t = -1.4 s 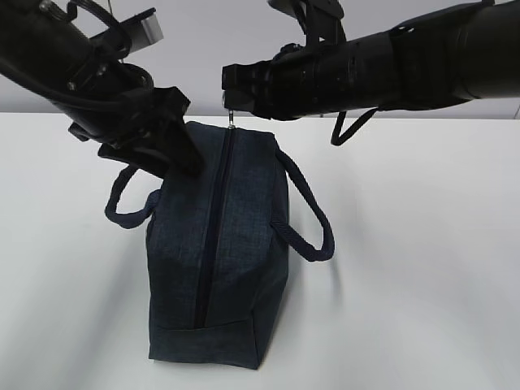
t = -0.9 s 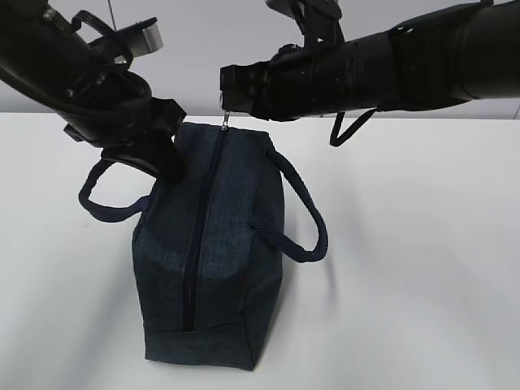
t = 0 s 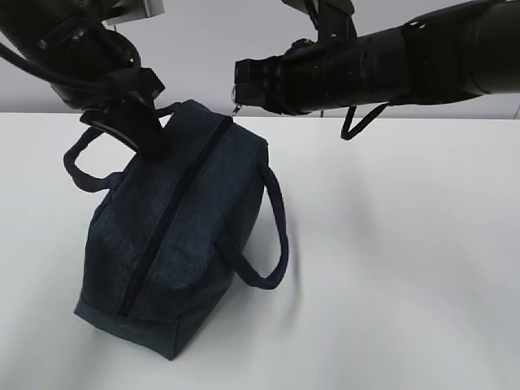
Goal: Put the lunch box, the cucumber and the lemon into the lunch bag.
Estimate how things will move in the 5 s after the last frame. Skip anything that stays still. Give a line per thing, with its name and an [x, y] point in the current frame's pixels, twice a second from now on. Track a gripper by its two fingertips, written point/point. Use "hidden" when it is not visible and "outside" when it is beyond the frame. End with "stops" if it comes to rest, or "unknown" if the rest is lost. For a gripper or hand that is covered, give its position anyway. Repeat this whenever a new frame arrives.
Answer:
dark blue lunch bag: [175, 228] [181, 217] [216, 215] [225, 208] [218, 208] [210, 208] [211, 218] [224, 215] [262, 176] [254, 169] [244, 174]
robot's left gripper: [161, 154]/[161, 154] [173, 151]/[174, 151] [196, 138]/[196, 138] [217, 124]/[217, 124] [212, 103]/[212, 103] [211, 102]/[211, 102] [206, 109]/[206, 109] [221, 108]/[221, 108] [271, 79]/[272, 79] [256, 95]/[256, 95] [239, 108]/[239, 107]
robot's right gripper: [242, 96]/[242, 96] [253, 88]/[253, 88] [263, 78]/[263, 78] [276, 74]/[276, 74] [266, 95]/[266, 95] [262, 98]/[262, 98] [266, 83]/[282, 88] [318, 9]/[338, 20] outside/[343, 1] stops

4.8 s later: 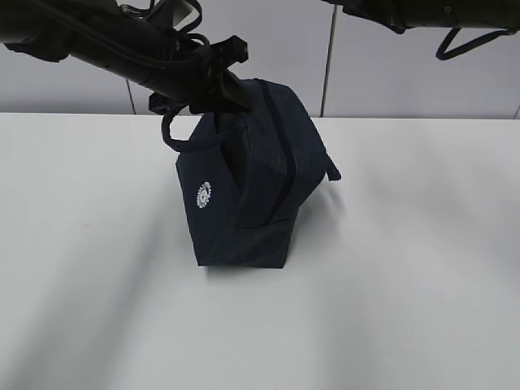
dark blue lunch bag: [247, 173] [239, 175] [235, 178] stops
robot's left gripper: [247, 105]/[247, 105] [219, 115]/[227, 110] [185, 125]/[208, 115] [138, 54]/[165, 50] [97, 9]/[127, 4] outside outside stops
robot's right gripper: outside/[341, 4] outside/[341, 4] outside/[340, 4] outside outside stops

